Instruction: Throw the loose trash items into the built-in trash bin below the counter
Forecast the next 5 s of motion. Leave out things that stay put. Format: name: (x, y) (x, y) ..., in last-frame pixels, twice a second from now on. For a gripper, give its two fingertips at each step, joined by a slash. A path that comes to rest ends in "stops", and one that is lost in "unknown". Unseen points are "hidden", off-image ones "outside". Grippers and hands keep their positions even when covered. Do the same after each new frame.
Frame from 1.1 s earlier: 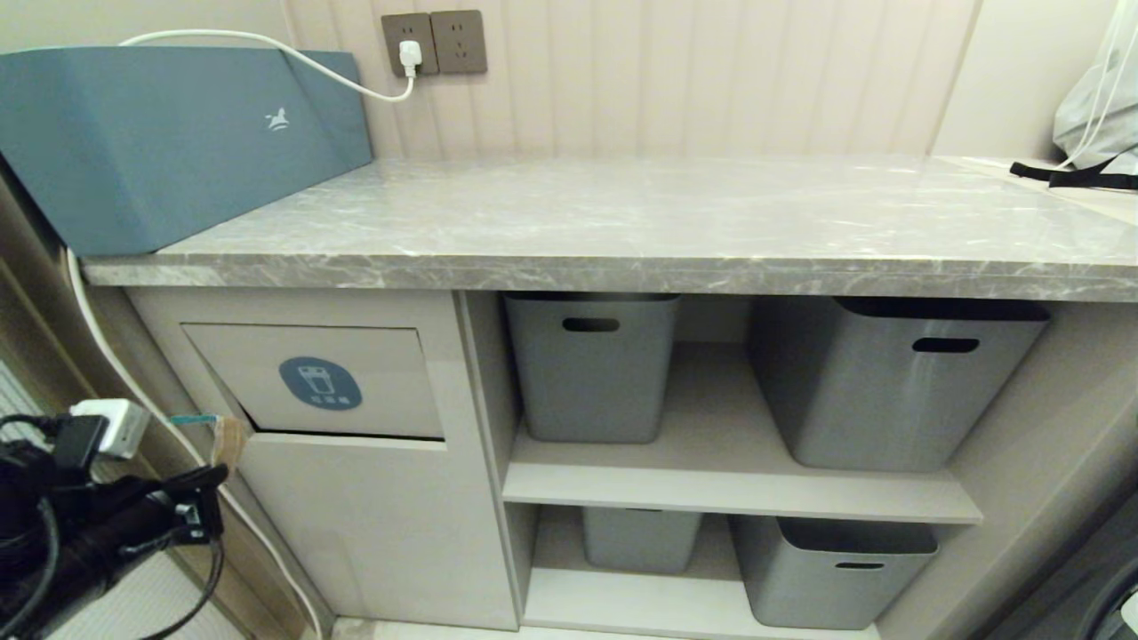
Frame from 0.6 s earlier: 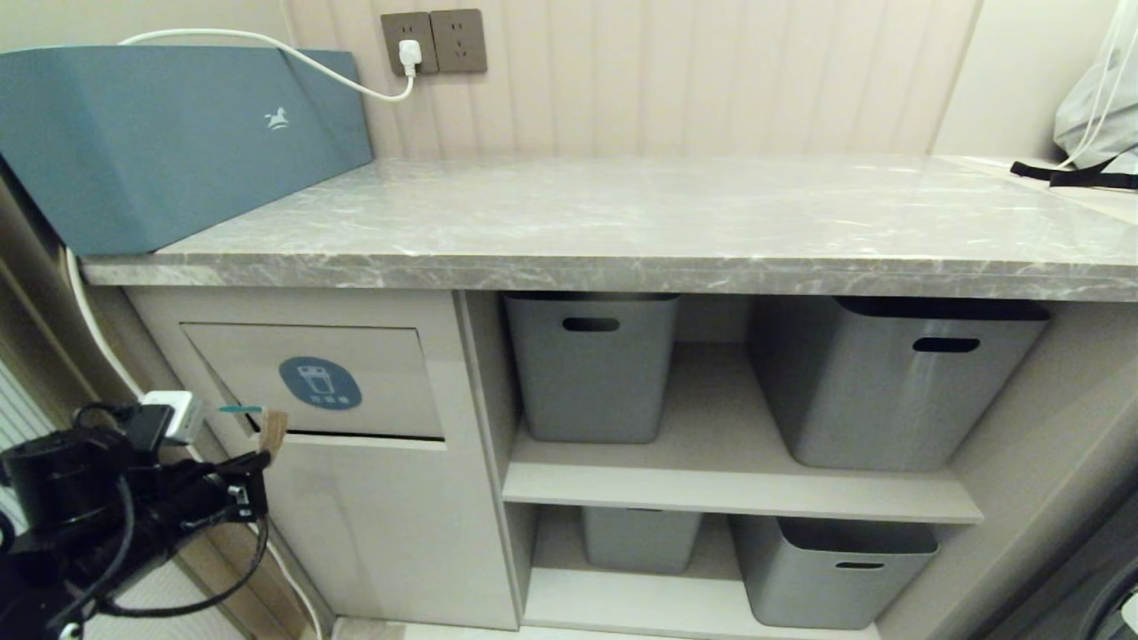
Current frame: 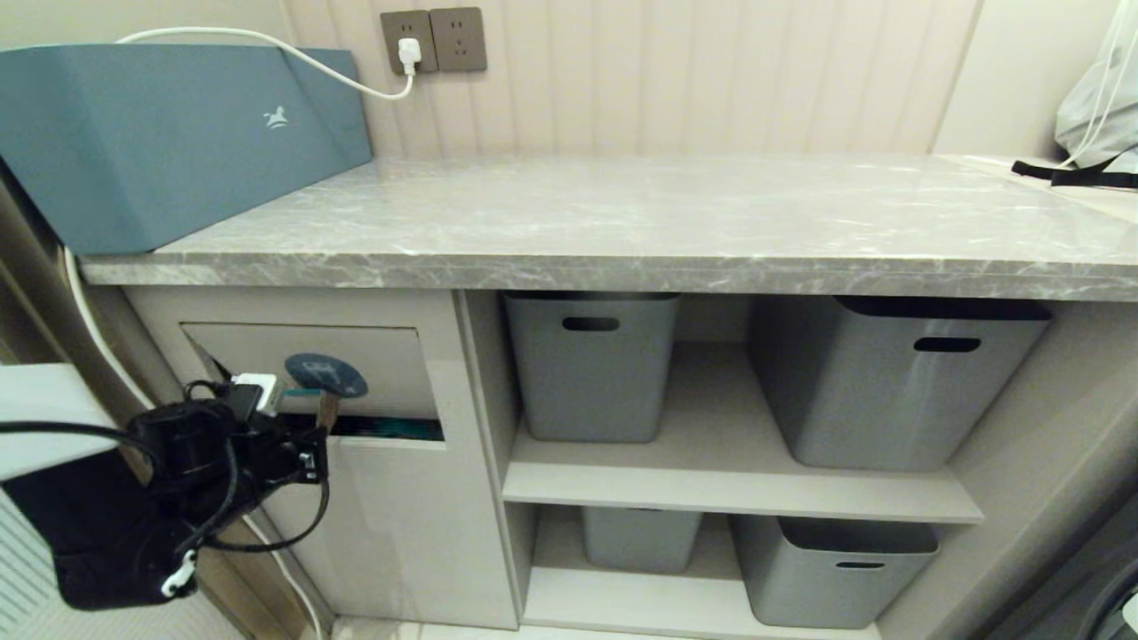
brown paper scrap with teal strip: (324, 411) (353, 401) (365, 389) hidden hidden hidden hidden hidden hidden hidden hidden
robot's left gripper: (338, 427)/(340, 427) (368, 411)/(370, 411) (381, 395)/(383, 395) (368, 394)/(400, 402) (356, 387)/(397, 394) (353, 399)/(355, 400) (300, 418)/(303, 419) (187, 471)/(191, 472) (91, 637)/(96, 638) outside outside

